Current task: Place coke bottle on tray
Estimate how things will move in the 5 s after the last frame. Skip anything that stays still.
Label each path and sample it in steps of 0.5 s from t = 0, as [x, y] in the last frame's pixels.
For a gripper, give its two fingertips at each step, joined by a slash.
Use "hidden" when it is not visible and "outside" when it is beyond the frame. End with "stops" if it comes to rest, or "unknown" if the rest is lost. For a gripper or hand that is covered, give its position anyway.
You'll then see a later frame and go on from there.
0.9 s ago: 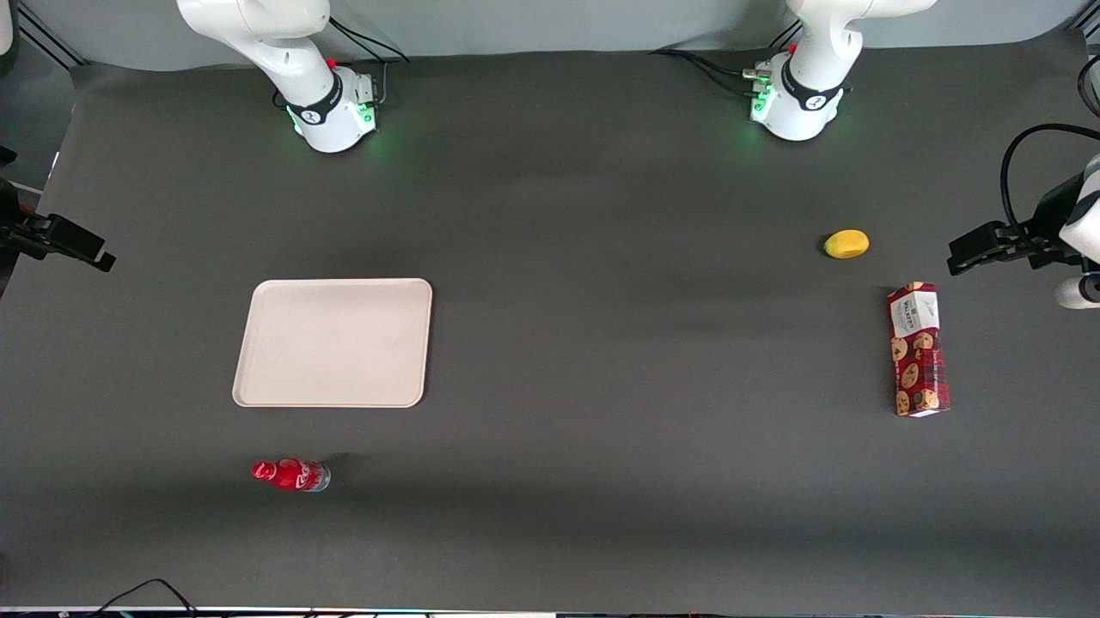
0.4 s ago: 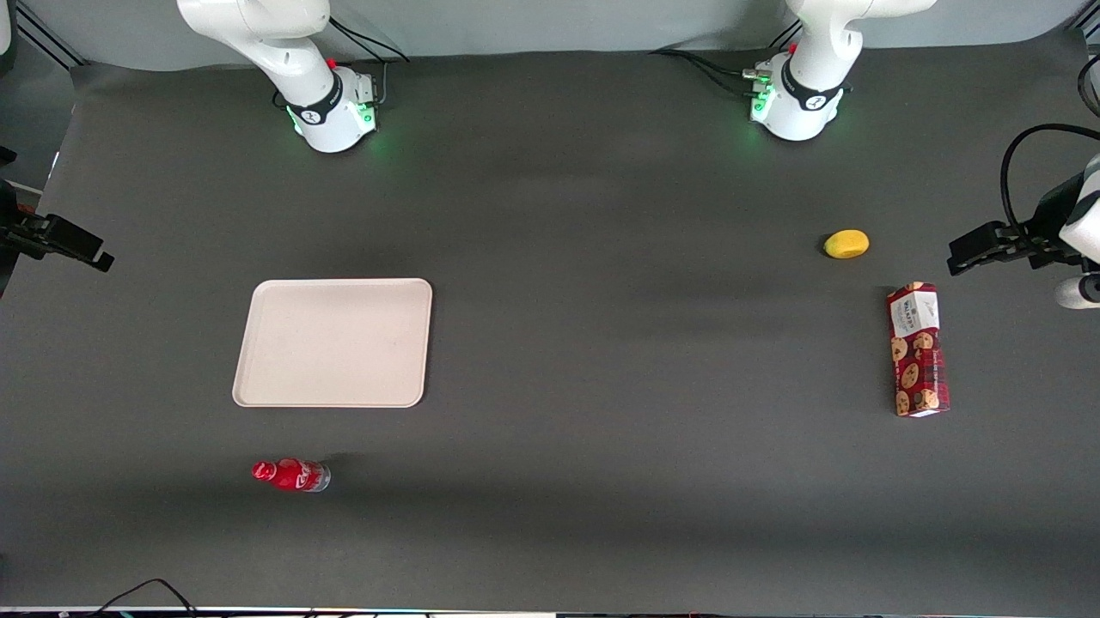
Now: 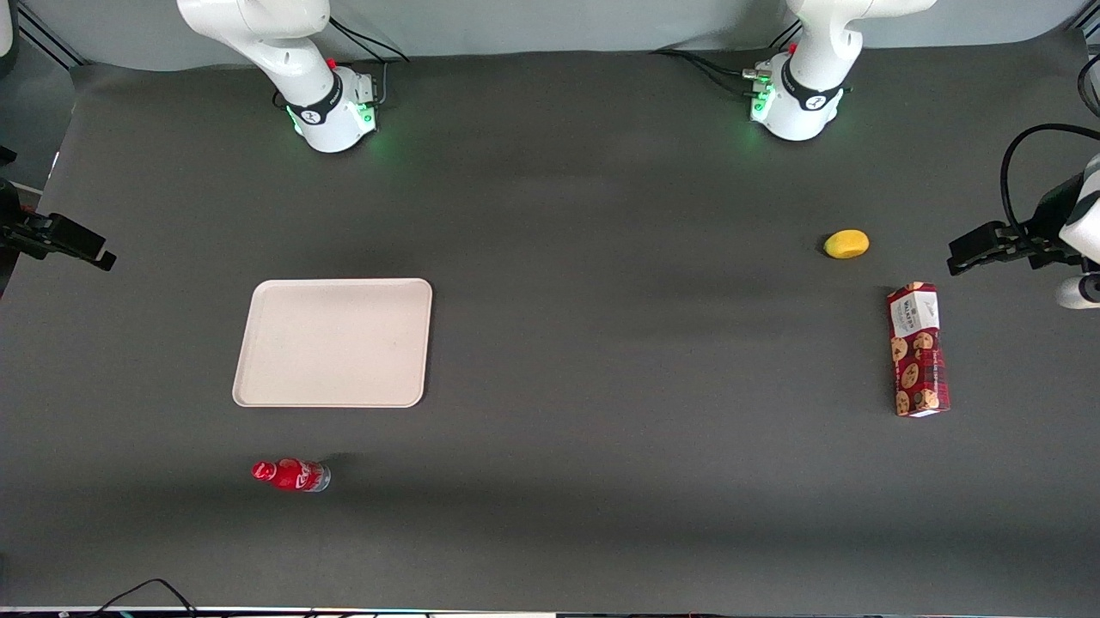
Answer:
gripper: [51, 255]/[111, 265] [52, 255]/[112, 265] [56, 262]/[117, 271] [113, 358]/[170, 364] [193, 421]/[246, 423] [231, 449]/[282, 447] [246, 466]/[297, 462] [254, 482]/[304, 475] [252, 482]/[302, 475] [255, 478]/[304, 471] [261, 478]/[306, 470]

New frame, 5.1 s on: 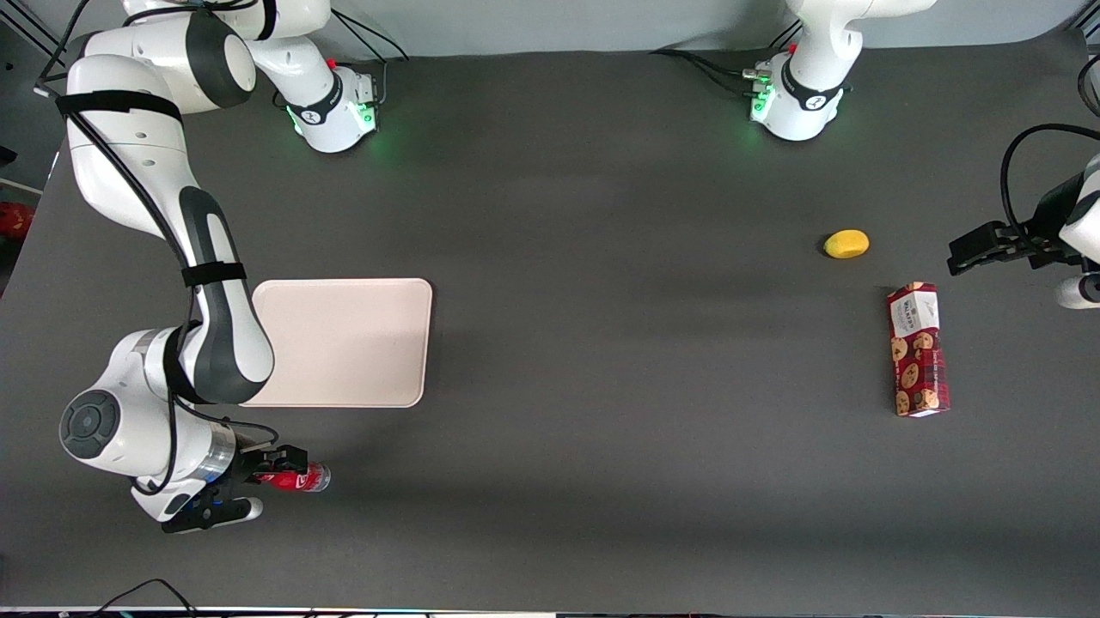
red coke bottle: [294, 475] [295, 477] [276, 451] [256, 422] [236, 393] [227, 372] [230, 360] [234, 353] stops
gripper: [262, 478]/[305, 470] [272, 479]/[296, 472] [253, 457]/[279, 450] [178, 363]/[209, 352] [181, 365]/[210, 355] [205, 372]/[232, 363] [212, 359]/[236, 350] [209, 351]/[232, 343] [216, 351]/[238, 343] [202, 355]/[246, 339] [144, 367]/[199, 346]

